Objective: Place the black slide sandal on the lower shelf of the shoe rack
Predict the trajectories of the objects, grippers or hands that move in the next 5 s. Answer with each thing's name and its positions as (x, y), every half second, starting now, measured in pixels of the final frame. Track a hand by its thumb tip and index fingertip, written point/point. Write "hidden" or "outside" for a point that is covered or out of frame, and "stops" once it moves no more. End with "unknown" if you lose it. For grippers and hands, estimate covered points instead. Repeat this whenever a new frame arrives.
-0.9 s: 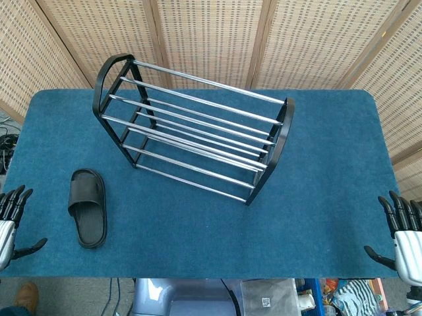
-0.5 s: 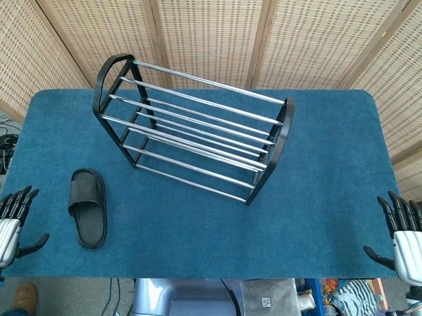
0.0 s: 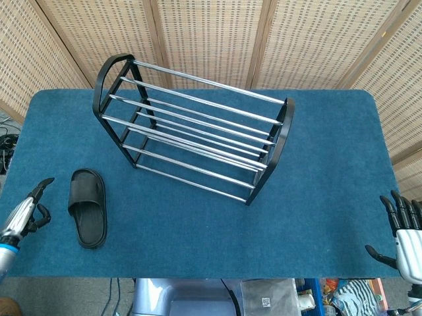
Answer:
black slide sandal: (88, 208) (88, 208) (98, 212) (111, 211) (111, 211) (111, 211) (111, 211) (111, 211) (114, 207) (124, 194) (148, 179)
left robot hand: (38, 205)/(54, 178) (56, 188)/(67, 166) (87, 189)/(103, 169) (134, 228)/(151, 193) (115, 233)/(118, 187) (101, 236)/(93, 192) (108, 234)/(99, 192) (114, 230)/(104, 191) (117, 226)/(109, 192) (126, 213)/(117, 177) (147, 199)/(136, 167)

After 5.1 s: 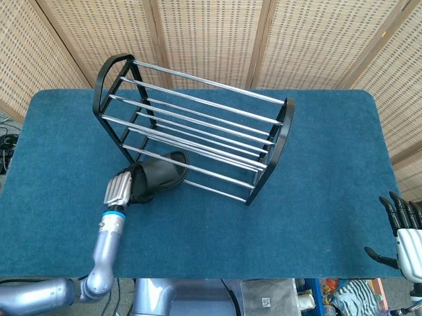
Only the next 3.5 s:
black slide sandal: (153, 176) (165, 168) (169, 160) (171, 156) (170, 154) (169, 154) (172, 163) (173, 167)
left robot hand: (152, 196)/(140, 165) (166, 188)/(152, 159) (170, 181)/(157, 152) (173, 178)/(159, 149) (172, 176)/(158, 148) (171, 177)/(157, 148) (170, 180)/(152, 143) (164, 190)/(148, 150)

